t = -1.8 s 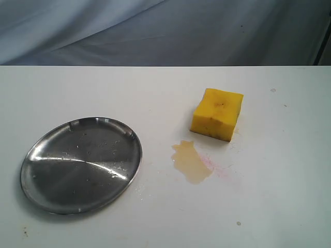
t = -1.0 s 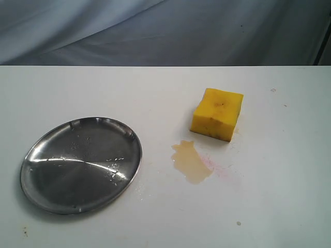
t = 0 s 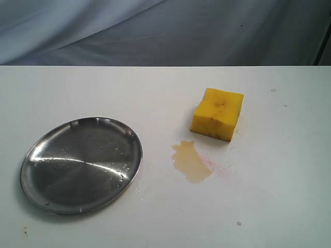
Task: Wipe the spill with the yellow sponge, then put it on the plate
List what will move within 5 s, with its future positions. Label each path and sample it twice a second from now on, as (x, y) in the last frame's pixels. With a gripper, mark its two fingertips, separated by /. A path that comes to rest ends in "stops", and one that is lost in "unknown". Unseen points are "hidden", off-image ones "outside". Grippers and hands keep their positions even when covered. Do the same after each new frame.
yellow sponge: (217, 114) (217, 114) (217, 114) (217, 114) (217, 114) (218, 114) (212, 118) (194, 131) (190, 151) (208, 149) (235, 132)
robot's right gripper: outside outside (314, 7)/(314, 7) (230, 88)/(250, 91) (219, 100)/(246, 109) (223, 109)/(236, 114) (222, 113)/(225, 114) (194, 126)/(198, 126) (189, 150)/(192, 149) (216, 159)/(219, 159) (256, 126)/(259, 126)

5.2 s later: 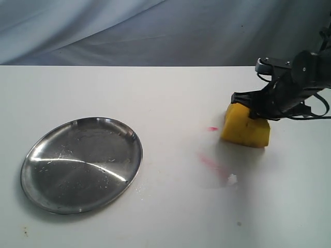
yellow sponge: (246, 125) (207, 144) (207, 177) (236, 168) (222, 156) (206, 159) (236, 195) (261, 162) (229, 139) (242, 159) (254, 167)
robot's right gripper: (251, 117)/(254, 117) (205, 133)/(207, 132) (205, 182)/(208, 181) (246, 167)/(249, 167) (230, 126)/(233, 126) (202, 158)/(205, 157) (241, 201)/(244, 201) (281, 153)/(284, 154) (220, 139)/(223, 139) (241, 173)/(244, 173) (268, 172)/(271, 173)

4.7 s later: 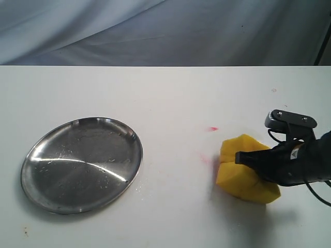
yellow sponge: (248, 169) (243, 175) (231, 197) (243, 209) (232, 176) (186, 145) (117, 137) (100, 153) (98, 155) stops
robot's right gripper: (260, 175)/(263, 175) (254, 176)/(257, 176) (231, 196)/(234, 196) (251, 217)/(254, 216) (233, 164)/(236, 164) (201, 138)/(204, 138) (120, 126)/(123, 126) (84, 139)/(109, 132) (172, 71)/(183, 70) outside outside

